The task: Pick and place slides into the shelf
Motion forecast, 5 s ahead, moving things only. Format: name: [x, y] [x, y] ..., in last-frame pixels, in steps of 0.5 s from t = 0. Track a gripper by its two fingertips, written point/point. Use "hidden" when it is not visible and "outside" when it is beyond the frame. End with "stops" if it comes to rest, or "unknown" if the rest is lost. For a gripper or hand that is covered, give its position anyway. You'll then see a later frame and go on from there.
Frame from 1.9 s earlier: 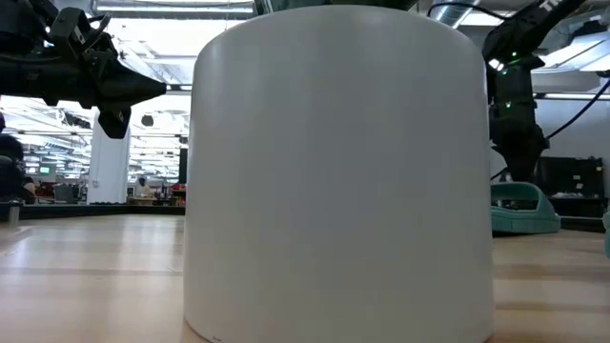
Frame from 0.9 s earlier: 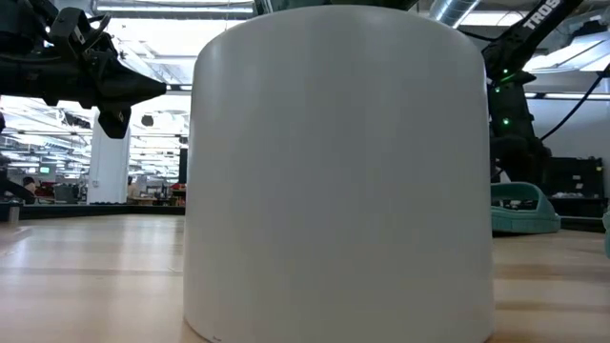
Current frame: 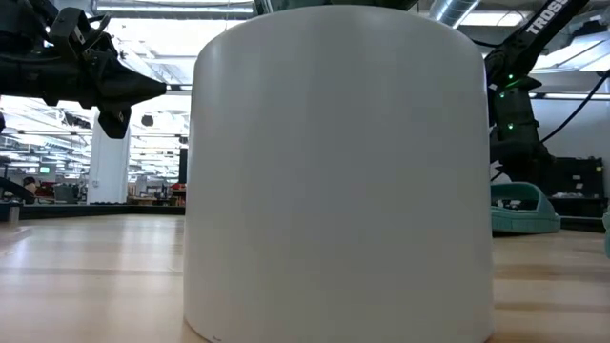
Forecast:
robot's right gripper: [527, 203]/[534, 204] [524, 204]/[532, 204] [525, 204]/[532, 204] [533, 203]/[536, 204] [526, 206]/[529, 206] [522, 187]/[526, 187] [515, 161]/[519, 163] [501, 146]/[506, 147] [482, 91]/[491, 97] [473, 120]/[481, 128] [491, 174]/[505, 178]

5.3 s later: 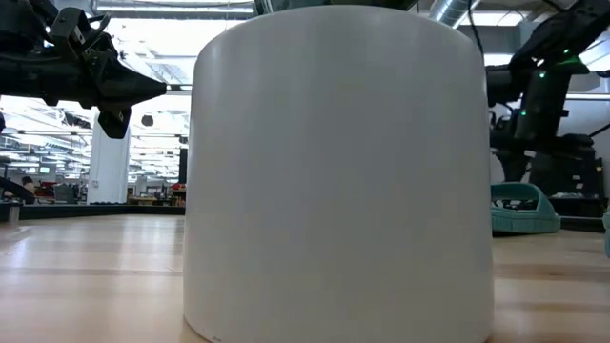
teal slide sandal: [515, 210] [515, 209] [515, 208] [515, 208] [518, 207] [521, 207] [518, 201] [517, 193] [518, 187] [519, 183] [518, 179]
robot's right gripper: [508, 192]/[525, 194] [527, 208]/[548, 208] [537, 221]/[558, 218] [549, 224]/[553, 223] [554, 219]/[554, 219] [572, 211]/[572, 211] [562, 186]/[562, 186] [559, 164]/[559, 164] [564, 146]/[564, 146] [569, 140]/[569, 140] [564, 131]/[564, 131]

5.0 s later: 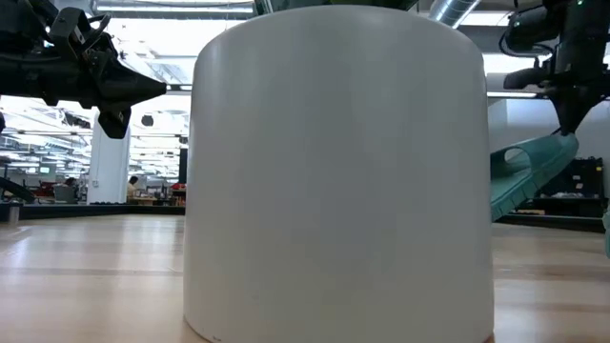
teal slide sandal: [519, 180] [510, 165] [508, 157] [529, 180] [548, 205] stops
robot's right gripper: [565, 133]/[565, 133] [544, 103]/[544, 103] [540, 101]/[540, 101] [543, 106]/[544, 106] [545, 121]/[545, 121] [559, 129]/[559, 129] [587, 142]/[594, 141] [534, 148]/[561, 150] [531, 164]/[555, 161] [537, 186]/[560, 177] [531, 196]/[553, 185]

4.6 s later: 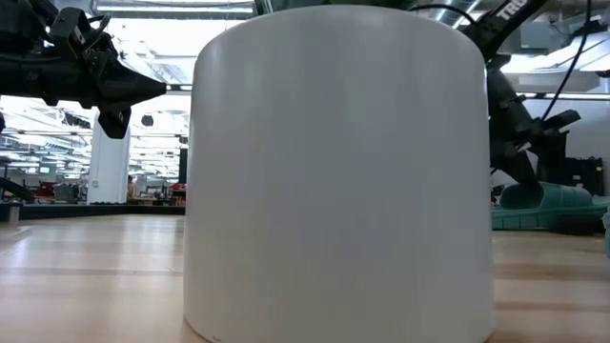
teal slide sandal: [547, 208] [547, 208] [547, 208] [547, 207] [536, 196] [508, 170] [474, 146] hidden hidden hidden hidden
robot's right gripper: [536, 191]/[558, 181] [532, 196]/[554, 185] [533, 194]/[554, 183] [532, 193]/[533, 193] [541, 182]/[541, 182] [511, 151]/[511, 151] [497, 122]/[497, 122] [442, 131]/[442, 131] [402, 133]/[402, 133] [398, 140]/[398, 140] [396, 144]/[396, 144]

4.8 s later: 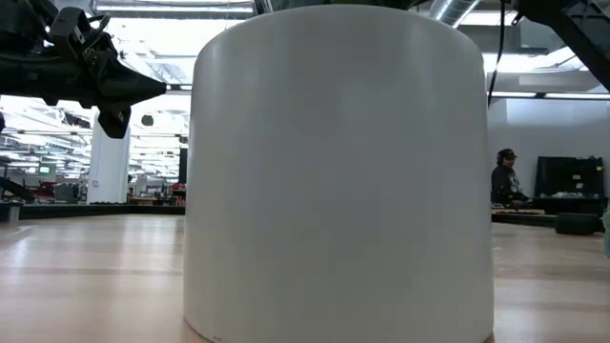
robot's right gripper: [397, 145]/[397, 145] [395, 144]/[395, 144] [387, 155]/[387, 155] [359, 168]/[359, 168] [352, 172]/[353, 172] [343, 173]/[358, 173] [334, 165]/[359, 167] [326, 149]/[350, 154] [347, 73]/[366, 80] outside outside

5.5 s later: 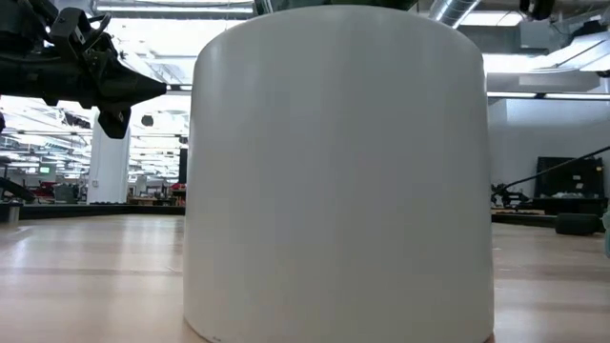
robot's right gripper: outside outside [498, 25]/[501, 42] [542, 15]/[541, 36] [604, 42]/[606, 71] outside/[548, 12] [483, 10]/[482, 36] [572, 77]/[583, 105] outside outside outside

